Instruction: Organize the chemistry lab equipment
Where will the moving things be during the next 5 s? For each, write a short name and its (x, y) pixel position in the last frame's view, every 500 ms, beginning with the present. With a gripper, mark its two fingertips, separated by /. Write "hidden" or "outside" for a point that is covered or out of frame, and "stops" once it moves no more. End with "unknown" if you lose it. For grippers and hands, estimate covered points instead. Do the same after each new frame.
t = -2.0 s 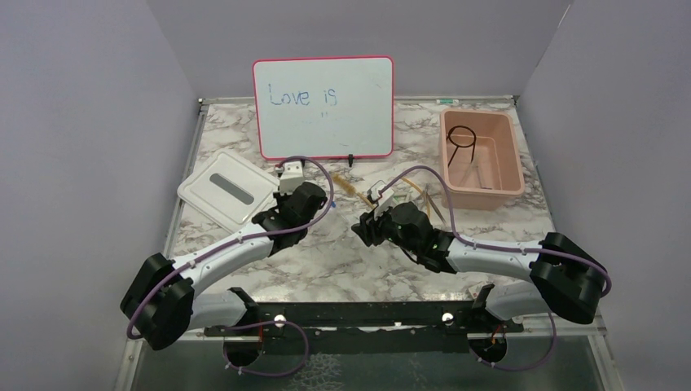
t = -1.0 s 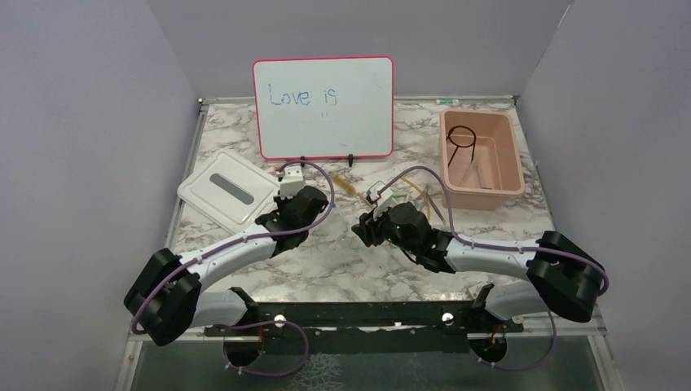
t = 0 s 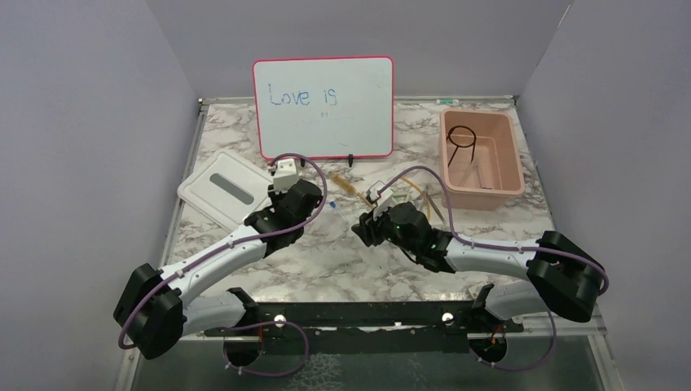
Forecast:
blue-capped test tube: (338, 213) (338, 213) (338, 213) (338, 213) (338, 213) (338, 213) (338, 213) hidden hidden (351, 218) (351, 218)
robot's left gripper: (287, 202)/(299, 200) (284, 201)/(295, 199) (287, 199)/(295, 198) (286, 202)/(296, 199) (285, 203)/(296, 200) (282, 204)/(296, 201) (279, 193)/(297, 188) (284, 197)/(301, 193) (299, 198)/(311, 196) (302, 194)/(308, 193) (298, 202)/(302, 202)
robot's right gripper: (352, 227)/(361, 219) (352, 226)/(361, 218) (352, 226)/(361, 218) (352, 226)/(361, 218) (352, 227)/(361, 219) (349, 226)/(357, 219) (340, 222)/(348, 217) (342, 219)/(345, 218) (350, 222)/(351, 221) stops

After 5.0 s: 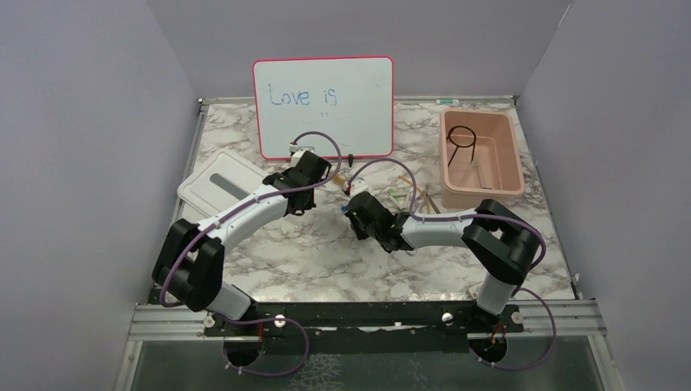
robot's left gripper: (298, 202)/(302, 202) (296, 202)/(299, 202) (294, 203)/(298, 203) (295, 203)/(303, 203) (296, 206)/(300, 206) (294, 206)/(298, 206) (289, 207)/(295, 207) (289, 199)/(304, 199) (325, 189)/(348, 189) (347, 201)/(353, 200) (349, 203)/(350, 203)

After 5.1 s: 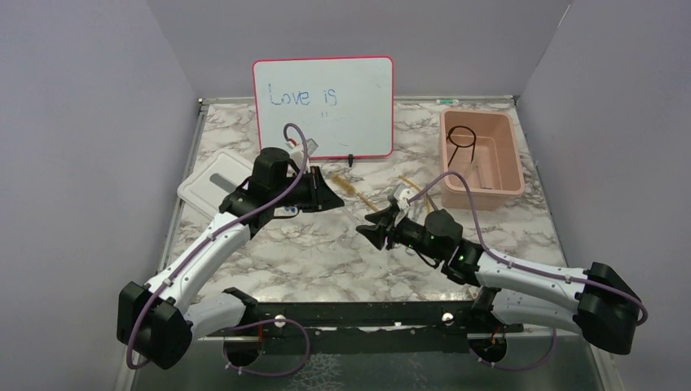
robot's left gripper: (341, 201)/(343, 201) (298, 196)/(301, 196) (297, 206)/(300, 205) (298, 206)/(301, 206) (299, 207)/(302, 207) (298, 208)/(301, 207) (298, 208)/(301, 208) (294, 213)/(299, 213) (292, 212)/(301, 210) stops

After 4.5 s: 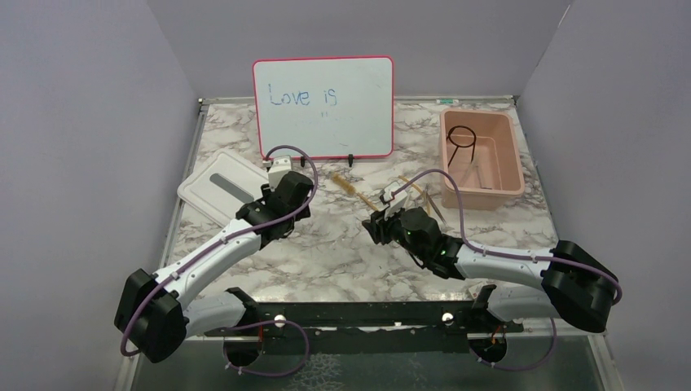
tan-bristled test tube brush: (354, 193) (354, 193) (354, 193) (354, 193) (354, 193) (354, 193) (354, 193) (354, 193) (354, 193) (357, 189) (401, 161)
robot's left gripper: (284, 207)/(301, 204) (287, 210)/(302, 207) (286, 210)/(302, 206) (285, 211)/(301, 208) (289, 210)/(303, 207) (292, 209)/(306, 206) (285, 191)/(303, 188) (291, 188)/(313, 188) (299, 189)/(319, 191) stops
robot's right gripper: (363, 221)/(372, 214) (363, 221)/(372, 215) (363, 222)/(372, 215) (363, 222)/(372, 215) (363, 222)/(372, 215) (363, 222)/(372, 215) (362, 203)/(372, 199) (360, 201)/(366, 198) (355, 197)/(360, 194) (354, 191)/(354, 191) (376, 162)/(376, 162)

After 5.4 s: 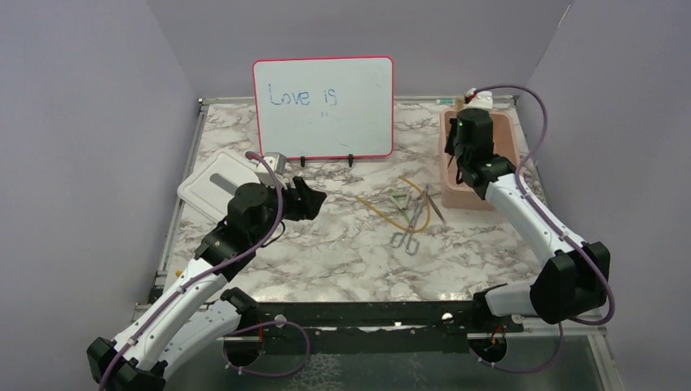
tan-bristled test tube brush: (459, 123) hidden hidden hidden (478, 163) (481, 163) (482, 163) (483, 163) (483, 163) (483, 163) hidden
metal crucible tongs: (412, 223) (412, 223) (412, 223) (412, 223) (412, 223) (412, 223) (412, 222) (411, 221) (408, 220) (408, 220) (418, 208)
robot's left gripper: (305, 191)/(325, 193) (311, 193)/(331, 196) (322, 184)/(341, 188) stops
robot's right gripper: (455, 135)/(455, 135) (490, 148)/(490, 148) (487, 161)/(494, 161) (482, 137)/(491, 139) (396, 166)/(406, 166) (414, 206)/(421, 208) (414, 210)/(421, 213) (417, 207)/(417, 207) (410, 178)/(410, 178) (406, 202)/(414, 204) (408, 208)/(413, 210)

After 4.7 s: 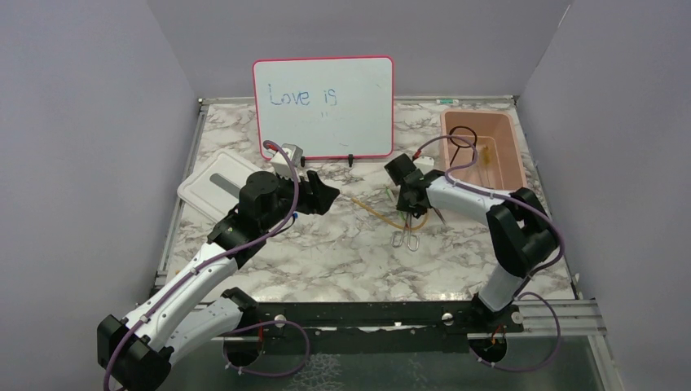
metal crucible tongs: (408, 220) (424, 199) (441, 178) (460, 159) (496, 152) (493, 166) (490, 172) (489, 173) (488, 173) hidden (488, 173)
robot's right gripper: (406, 207)/(415, 209) (411, 208)/(411, 208) (416, 182)/(417, 182) (476, 124)/(477, 124) (501, 127)/(501, 127) (485, 149)/(485, 149) (483, 165)/(485, 165) (485, 161)/(492, 161) (483, 154)/(493, 156) (416, 158)/(427, 157) (391, 207)/(402, 204)

